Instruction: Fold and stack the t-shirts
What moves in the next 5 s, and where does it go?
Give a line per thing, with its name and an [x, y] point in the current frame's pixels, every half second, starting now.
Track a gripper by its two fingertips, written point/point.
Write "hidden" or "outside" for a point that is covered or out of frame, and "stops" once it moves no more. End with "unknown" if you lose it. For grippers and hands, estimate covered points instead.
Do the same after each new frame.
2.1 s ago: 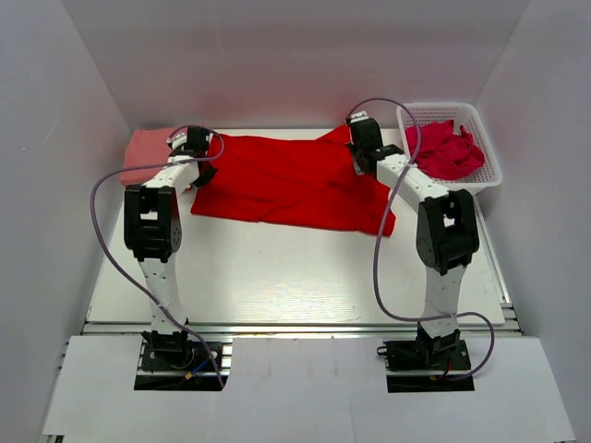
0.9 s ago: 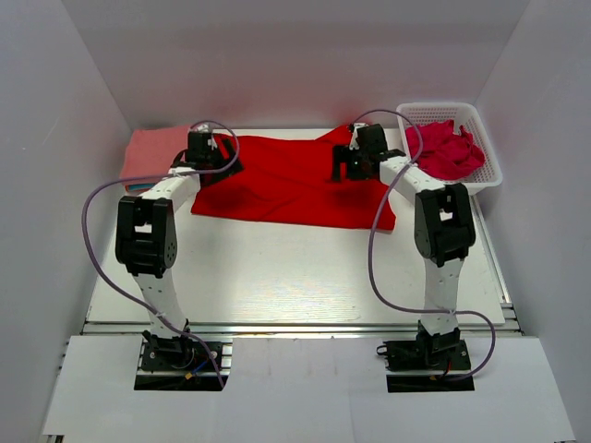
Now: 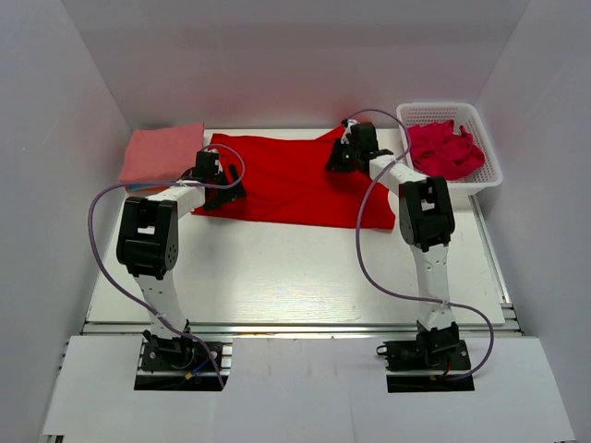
bright red t-shirt: [294, 180] [294, 180] [294, 180] [294, 182] [296, 204] [300, 225] [301, 232] stops
robot's left gripper: [221, 205]/[244, 196] [215, 208]/[238, 199] [211, 189]/[235, 180] [216, 202]/[240, 194] [205, 263]/[230, 251] [190, 208]/[215, 194] [191, 196]/[212, 187] [203, 191]/[205, 190] stops
robot's right gripper: [326, 168]/[329, 168] [313, 161]/[333, 161] [337, 152]/[362, 153] [345, 201]/[367, 206] [355, 242]/[378, 247] [355, 188]/[380, 192] [349, 157]/[373, 162] [346, 154]/[370, 159] [349, 159]/[368, 166] [353, 156]/[354, 156] [359, 152]/[359, 152]

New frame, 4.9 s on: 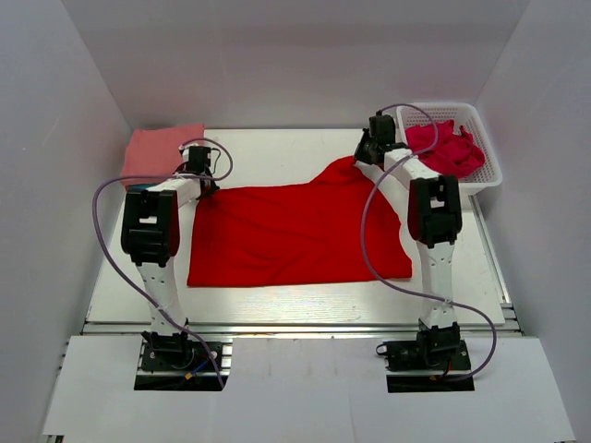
bright red t-shirt: [301, 232] [301, 233] [301, 242] [303, 248] [303, 248] [303, 247] [300, 238] stops
robot's left gripper: [206, 192]/[206, 192] [199, 195]/[199, 195] [196, 214]/[196, 214] [201, 238]/[204, 236] [178, 246]/[202, 227] [213, 230]/[236, 218] [215, 252]/[237, 239] [258, 309]/[275, 296] [262, 288]/[285, 286] [237, 215]/[266, 215] [234, 230]/[262, 229]
robot's right gripper: [357, 156]/[357, 156] [371, 162]/[371, 162] [391, 193]/[391, 193] [397, 241]/[398, 241] [392, 238]/[414, 249] [353, 222]/[376, 231] [346, 204]/[368, 214] [315, 158]/[333, 162] [312, 156]/[331, 157] [309, 173]/[334, 172] [307, 195]/[331, 195]

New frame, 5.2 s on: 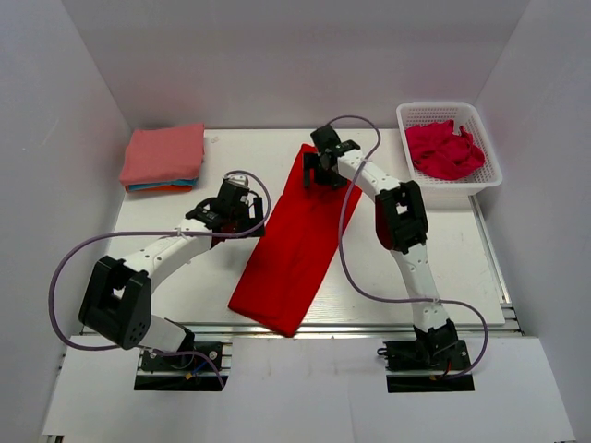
bright red t-shirt: [298, 240] [324, 202] [324, 201] [324, 201] [324, 201] [322, 206] [320, 211] [324, 193] [326, 188] stops
robot's left gripper: [232, 231]/[261, 230] [240, 225]/[267, 226] [245, 240]/[272, 242] [265, 251]/[281, 253] [269, 261]/[276, 262] [271, 271]/[271, 271] [268, 262]/[268, 262] [289, 210]/[289, 210] [297, 181]/[297, 181] [299, 172]/[299, 172] [300, 172]/[301, 172]
robot's right gripper: [309, 188]/[333, 189] [329, 153]/[352, 149] [308, 177]/[332, 164] [316, 267]/[339, 264] [315, 284]/[331, 284] [320, 292]/[320, 292] [320, 290]/[320, 290] [331, 237]/[331, 237] [347, 209]/[347, 209] [352, 194]/[352, 194] [353, 190]/[353, 190]

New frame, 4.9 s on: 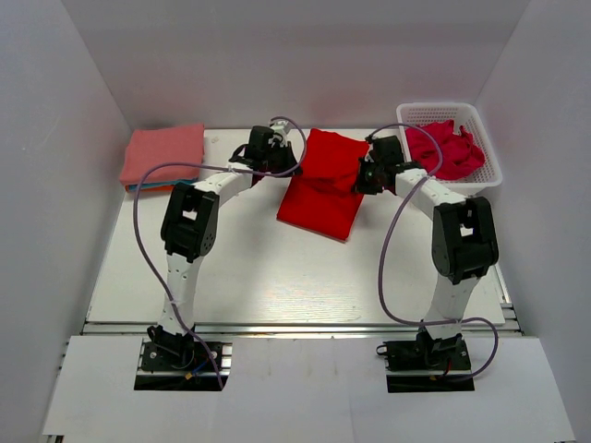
bright red t-shirt: [328, 185] [329, 184] [329, 184] [329, 184] [329, 184] [324, 197] [311, 223] [309, 225] [309, 215] [309, 206] [308, 203]
robot's left gripper: [301, 171]/[301, 171] [289, 150]/[306, 145] [277, 173]/[297, 171] [268, 216]/[287, 217] [280, 216]/[286, 216] [282, 234]/[282, 234] [279, 241]/[279, 241] [275, 224]/[275, 224] [275, 187]/[275, 187] [278, 172]/[278, 172] [277, 171]/[277, 171]
robot's right gripper: [353, 190]/[353, 190] [352, 165]/[370, 174] [342, 178]/[363, 184] [335, 231]/[355, 238] [337, 232]/[345, 235] [344, 245]/[344, 245] [346, 252]/[346, 252] [341, 232]/[341, 232] [346, 201]/[346, 201] [345, 186]/[345, 186] [341, 178]/[343, 179]

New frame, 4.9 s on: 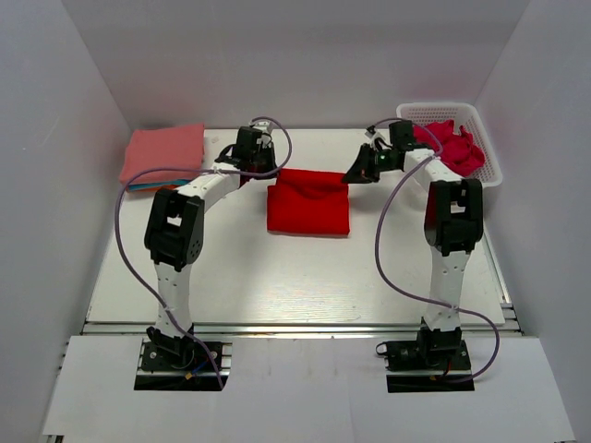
bright red t-shirt: [308, 203] [307, 201] [307, 201] [307, 201] [302, 195] [267, 153] [217, 139] [191, 127] [171, 141] [156, 147] [154, 155]
robot's left gripper: [277, 172]/[277, 172] [252, 165]/[275, 163] [266, 200]/[288, 201] [277, 202]/[290, 203] [284, 196]/[284, 196] [265, 141]/[265, 141] [215, 122]/[215, 122] [183, 110]/[183, 110] [155, 127]/[155, 127] [131, 135]/[131, 135] [111, 142]/[139, 145]
robot's right gripper: [342, 181]/[342, 181] [340, 159]/[356, 166] [345, 191]/[363, 198] [345, 189]/[361, 195] [350, 186]/[365, 194] [361, 176]/[379, 184] stops

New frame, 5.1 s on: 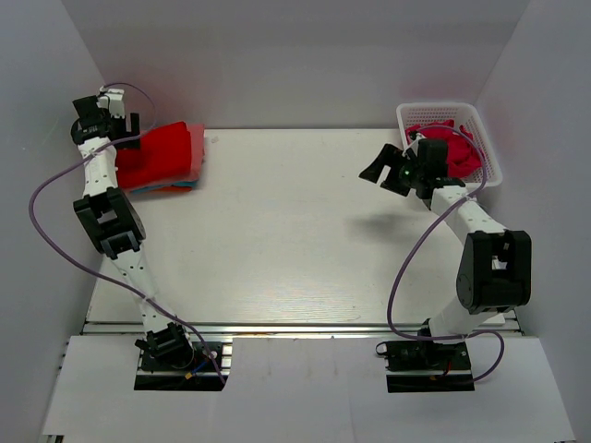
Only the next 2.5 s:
robot's left gripper: [110, 139]/[138, 141] [142, 120]/[169, 120] [178, 144]/[202, 143] [194, 161]/[215, 159] [201, 129]/[224, 131] [245, 186]/[270, 194]
robot's right gripper: [361, 175]/[380, 184] [359, 182]/[379, 189] [360, 188]/[381, 195] [362, 191]/[383, 197] [366, 188]/[388, 193] [371, 205]/[393, 210]

